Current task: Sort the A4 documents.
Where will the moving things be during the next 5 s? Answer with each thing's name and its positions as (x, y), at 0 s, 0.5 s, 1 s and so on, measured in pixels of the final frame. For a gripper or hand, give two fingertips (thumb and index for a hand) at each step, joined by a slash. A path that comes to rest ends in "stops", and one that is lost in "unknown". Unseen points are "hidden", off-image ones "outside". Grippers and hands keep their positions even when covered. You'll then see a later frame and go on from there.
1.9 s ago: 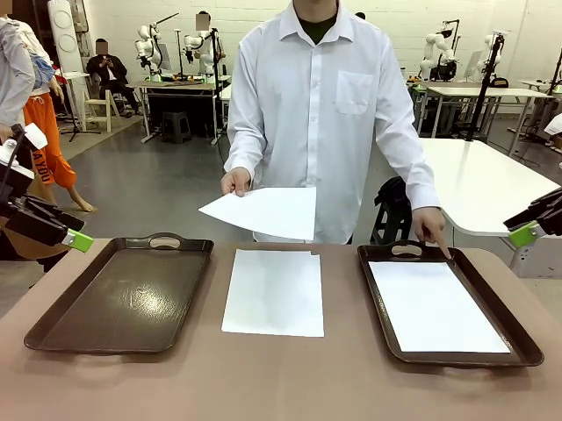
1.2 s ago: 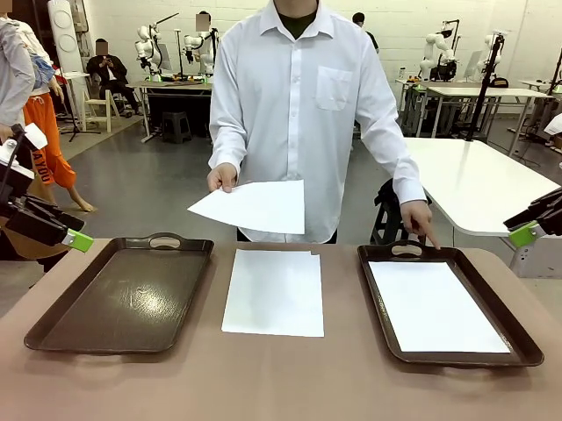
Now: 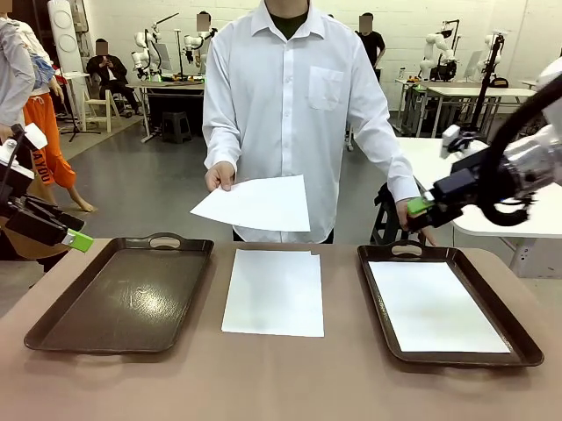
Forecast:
white A4 sheet: (259, 203) (260, 203) (260, 203) (262, 204) (264, 204) (264, 204) (263, 204) (261, 203) (262, 208) (265, 219) (266, 224)
hand on the left: (227, 189)/(221, 193) (227, 190)/(222, 193) (228, 190)/(222, 193) (229, 190)/(223, 193) (230, 190)/(224, 194) (230, 190)/(224, 194) (230, 190)/(223, 194) (229, 190)/(223, 194) (228, 195)/(223, 200) (229, 215)/(225, 222) (231, 238)/(224, 243)
robot's right gripper: (411, 228)/(411, 210) (360, 222)/(360, 192) (328, 222)/(324, 190) (305, 222)/(302, 189) (294, 215)/(292, 181) (284, 214)/(284, 188) (285, 212)/(285, 200) (282, 205)/(282, 205) stops

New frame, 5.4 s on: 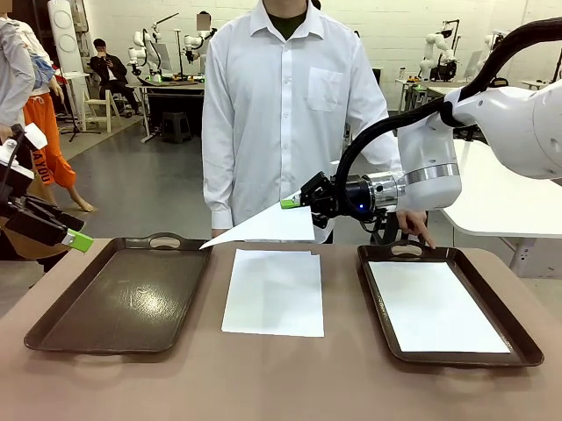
white A4 sheet: (267, 222) (270, 224) (287, 232) (336, 246) (389, 275) (410, 303) (425, 303) (433, 300) stops
robot's right gripper: (282, 207)/(282, 206) (282, 207)/(282, 206) (282, 207)/(282, 207) (342, 226)/(342, 225) (402, 257)/(402, 257) (421, 294)/(421, 294) (452, 299)/(452, 299) (451, 296)/(451, 296) (454, 301)/(454, 300) (453, 302)/(449, 299) (466, 304)/(446, 294)

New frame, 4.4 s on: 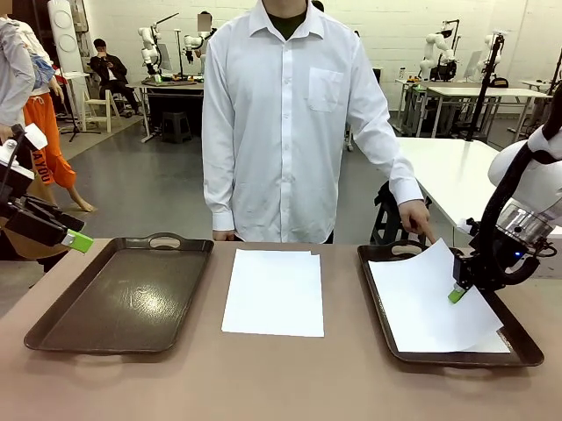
hand on the right: (408, 231)/(437, 246) (408, 229)/(437, 245) (385, 229)/(405, 242) (337, 232)/(341, 238) stops
robot's right gripper: (453, 302)/(452, 301) (461, 304)/(445, 295) (487, 299)/(453, 285) (490, 301)/(454, 285) (491, 300)/(455, 285) (491, 300)/(455, 285) (522, 236)/(484, 229) (559, 169)/(529, 165) outside (548, 203)/(547, 206) (546, 224)/(545, 232)

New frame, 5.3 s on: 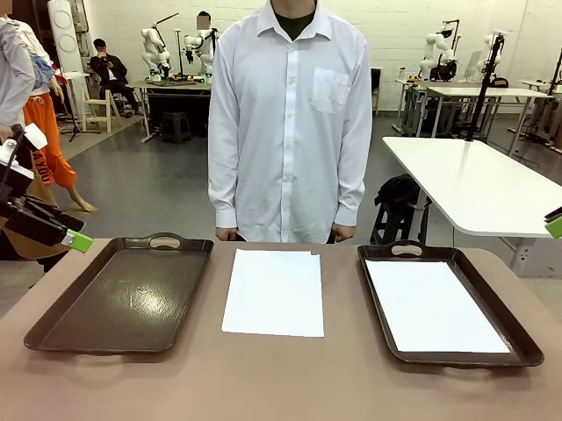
white A4 sheet: (273, 292) (273, 292) (273, 292) (264, 282) (276, 222) (288, 202) (281, 208) (273, 212) (269, 217) stops
hand on the left: (233, 239)/(226, 242) (241, 236)/(238, 239) (257, 256)/(226, 264) (241, 246)/(227, 246) (253, 203)/(242, 205) (256, 190)/(247, 192) (248, 193)/(242, 196) (247, 195)/(241, 197) (242, 196)/(235, 199) stops
hand on the right: (334, 233)/(337, 241) (332, 234)/(337, 242) (310, 226)/(312, 234) (313, 223)/(315, 230) (313, 200)/(318, 213) (332, 199)/(344, 205) (393, 225)/(414, 241) (420, 237)/(445, 251) (417, 236)/(443, 250) (414, 235)/(441, 248) (412, 234)/(440, 248)
robot's right gripper: (550, 222)/(549, 230) (549, 222)/(548, 230) (549, 222)/(548, 230) (549, 222)/(548, 230) (549, 222)/(548, 230) (549, 222)/(548, 230) (549, 222)/(548, 230) (549, 222)/(548, 230) (549, 222)/(548, 230) (520, 226)/(520, 227) (427, 237)/(430, 224)

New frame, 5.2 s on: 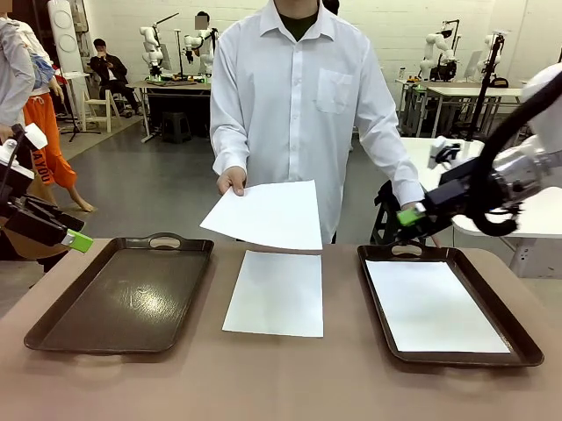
white A4 sheet: (270, 215) (272, 213) (276, 211) (274, 212) (273, 213) (272, 214) (272, 214) (272, 215) (270, 223) (273, 230) (278, 233)
hand on the left: (241, 195)/(233, 197) (242, 193)/(234, 196) (243, 192)/(235, 195) (243, 193)/(235, 195) (241, 194)/(233, 197) (241, 195)/(233, 197) (241, 195)/(233, 197) (241, 195)/(233, 197) (238, 196)/(230, 202) (237, 202)/(234, 210) (241, 202)/(240, 210)
robot's right gripper: (401, 239)/(402, 220) (349, 232)/(347, 204) (323, 231)/(319, 199) (307, 226)/(306, 192) (303, 226)/(303, 191) (297, 222)/(297, 197) (295, 217)/(295, 207) (295, 213)/(295, 212) stops

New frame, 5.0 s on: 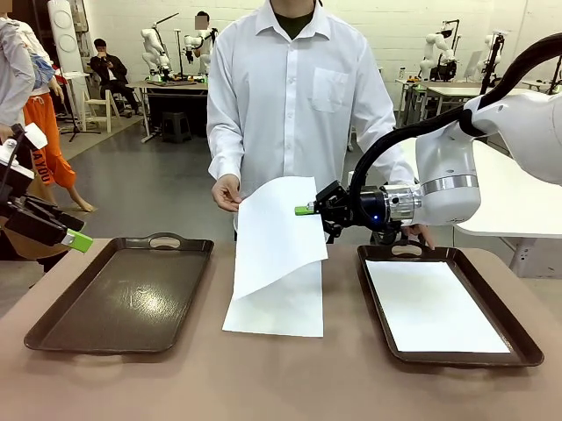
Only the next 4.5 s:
white A4 sheet: (278, 233) (318, 230) (378, 251) (411, 285) (424, 300) (436, 302) stops
hand on the left: (241, 202)/(240, 210) (235, 228)/(229, 232) (235, 240)/(227, 243) stops
robot's right gripper: (296, 213)/(296, 212) (311, 207)/(311, 207) (394, 219)/(394, 219) (419, 262)/(419, 262) (432, 280)/(432, 280) (455, 288)/(455, 288) (455, 281)/(455, 281) (449, 289)/(449, 289) (453, 291)/(450, 290) (460, 295)/(448, 285)

